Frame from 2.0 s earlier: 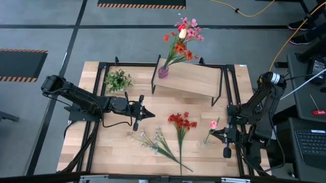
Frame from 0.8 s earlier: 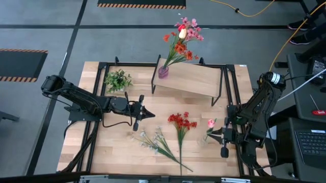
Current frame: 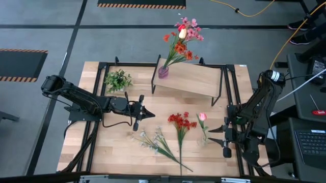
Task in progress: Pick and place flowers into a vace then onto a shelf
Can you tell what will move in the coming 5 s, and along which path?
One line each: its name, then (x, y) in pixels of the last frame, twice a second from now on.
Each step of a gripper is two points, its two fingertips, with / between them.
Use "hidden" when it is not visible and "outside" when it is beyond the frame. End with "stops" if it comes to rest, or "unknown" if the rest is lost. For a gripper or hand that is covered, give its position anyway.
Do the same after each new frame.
robot's left gripper: (155, 116)/(155, 116) (155, 116)/(155, 116) (154, 118)/(154, 118) (152, 125)/(152, 126) (154, 138)/(154, 138) (162, 149)/(162, 149) (165, 152)/(165, 153) (167, 147)/(165, 152) (165, 147)/(162, 152) (161, 146)/(159, 151) (155, 140)/(153, 146)
robot's right gripper: (208, 138)/(209, 132) (212, 136)/(212, 132) (212, 138)/(212, 138) (203, 147)/(203, 147) (198, 151)/(198, 151) stops

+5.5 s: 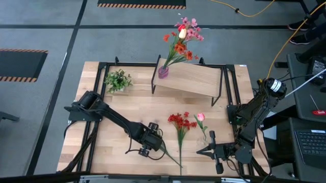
white flower bunch: (157, 142) (157, 141) (156, 140) (155, 138) (153, 133) (151, 129) (151, 121) (151, 113) (151, 105) (154, 100) (157, 97)
robot's left gripper: (155, 138)/(153, 144) (161, 142)/(158, 147) (155, 140)/(153, 146) (153, 141)/(152, 142) (149, 138)/(149, 138) (148, 134)/(148, 134) (153, 125)/(153, 125) (156, 113)/(156, 113) (156, 106)/(156, 106) (160, 104)/(160, 104) (165, 101)/(165, 101)
robot's right gripper: (197, 153)/(197, 153) (197, 153)/(197, 153) (197, 153)/(197, 153) (197, 153)/(197, 153) (197, 153)/(197, 153) (197, 153)/(197, 153) (190, 150)/(190, 150) (182, 133)/(182, 132) (176, 119)/(176, 117) (173, 114)/(173, 109) (174, 113)/(175, 108)

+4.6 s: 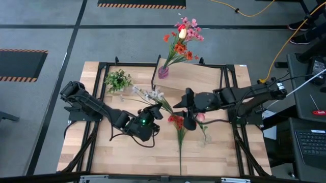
white flower bunch: (155, 100) (157, 96) (159, 95) (159, 95) (159, 95) (159, 94) (159, 94) (159, 94) (160, 96) (155, 101) (153, 96)
robot's left gripper: (162, 103)/(161, 103) (166, 100)/(166, 100) (169, 101)/(169, 101) (168, 101)/(168, 101) (168, 101)/(168, 101) (168, 101)/(168, 101) (168, 99)/(168, 99) (168, 99)/(168, 99) (168, 99)/(168, 99) (168, 106)/(167, 106) (163, 116)/(162, 118)
robot's right gripper: (173, 113)/(174, 108) (174, 113)/(175, 107) (175, 113)/(175, 107) (175, 113)/(175, 107) (176, 112)/(176, 106) (179, 109)/(180, 103) (177, 112)/(178, 106) (175, 113)/(176, 107) (176, 110)/(176, 109) (174, 110)/(174, 109) (170, 104)/(170, 104)

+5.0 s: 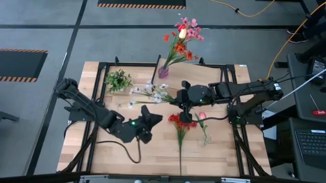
white flower bunch: (153, 96) (160, 90) (189, 89) (211, 91) (211, 104) (210, 116) (210, 126) (210, 131) (207, 137) stops
robot's left gripper: (163, 116)/(162, 118) (156, 109)/(156, 110) (156, 108)/(156, 108) (156, 108)/(156, 108) (156, 107)/(156, 107) (156, 108)/(156, 108) (157, 111)/(157, 111) stops
robot's right gripper: (170, 104)/(170, 104) (171, 96)/(171, 96) (187, 94)/(187, 93) (206, 104)/(206, 104) (208, 117)/(208, 117) (208, 128)/(208, 128) (204, 132)/(204, 132) (205, 132)/(205, 132) (202, 134)/(202, 134) stops

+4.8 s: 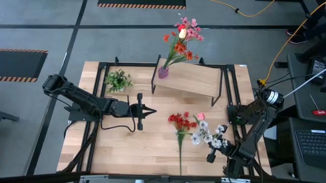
white flower bunch: (206, 136) (207, 132) (207, 138) (206, 139) (205, 140) (208, 142) (209, 140) (207, 142) stops
robot's left gripper: (157, 111)/(157, 111) (157, 111)/(157, 111) (157, 111)/(157, 111) (157, 111)/(157, 111) (157, 111)/(157, 111) (157, 111)/(157, 111) (157, 111)/(157, 111) (156, 114)/(156, 114) (162, 125)/(162, 125) (174, 136)/(174, 136) (177, 139)/(176, 140)
robot's right gripper: (201, 134)/(201, 134) (201, 132)/(201, 132) (201, 135)/(201, 134) (201, 137)/(202, 135) (202, 142)/(204, 134) (207, 142)/(208, 134) (213, 140)/(214, 132) (217, 132)/(218, 128) (216, 122)/(216, 122) stops

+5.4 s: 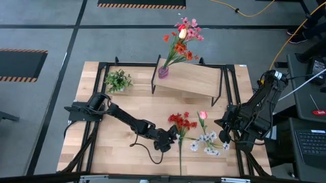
robot's left gripper: (178, 139)/(175, 142) (178, 138)/(174, 141) (180, 136)/(176, 139) (179, 135)/(175, 138) (181, 135)/(178, 137) (182, 133)/(179, 136) (184, 129)/(180, 131) (183, 132)/(182, 133) (180, 131)/(179, 131) (172, 128)/(172, 128) (171, 128)/(171, 128)

